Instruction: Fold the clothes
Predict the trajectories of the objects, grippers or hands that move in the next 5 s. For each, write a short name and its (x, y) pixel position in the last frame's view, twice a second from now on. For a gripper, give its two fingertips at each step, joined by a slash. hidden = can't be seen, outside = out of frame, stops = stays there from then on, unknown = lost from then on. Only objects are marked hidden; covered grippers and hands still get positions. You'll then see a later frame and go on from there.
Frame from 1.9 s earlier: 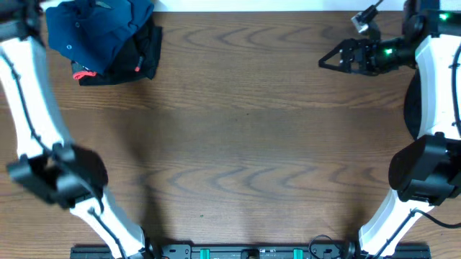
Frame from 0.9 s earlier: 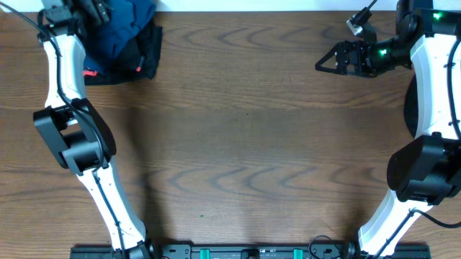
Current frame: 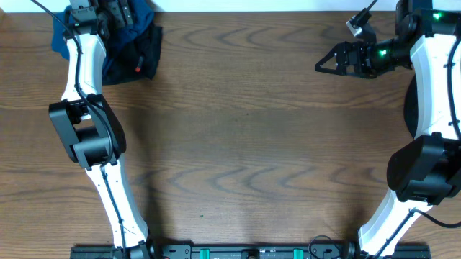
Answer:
robot's left gripper: (98, 1)/outside outside outside (106, 46)/(157, 58) (142, 89)/(185, 107) (159, 107)/(195, 119) (164, 108)/(197, 117) stops
robot's right gripper: (317, 66)/(338, 70) (317, 63)/(338, 67) (319, 65)/(357, 63) (316, 98)/(361, 95) (331, 139)/(379, 139) (333, 142)/(382, 142) (333, 142)/(382, 143) (334, 142)/(382, 143) (373, 142)/(424, 155) (413, 153)/outside (390, 129)/(432, 147)

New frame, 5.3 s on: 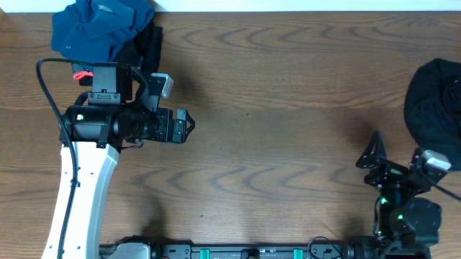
robot's left gripper: (164, 107)/(198, 116) (164, 107)/(198, 116) (164, 107)/(198, 116) (164, 107)/(198, 116) (164, 107)/(198, 116) (164, 107)/(198, 116) (164, 107)/(198, 116) (164, 105)/(198, 114) (162, 119)/(197, 138) (159, 132)/(195, 150) (152, 134)/(190, 150)
robot's right gripper: (376, 133)/(414, 147) (373, 132)/(410, 143) (370, 132)/(407, 141) (359, 139)/(398, 147) (348, 142)/(389, 145) stops

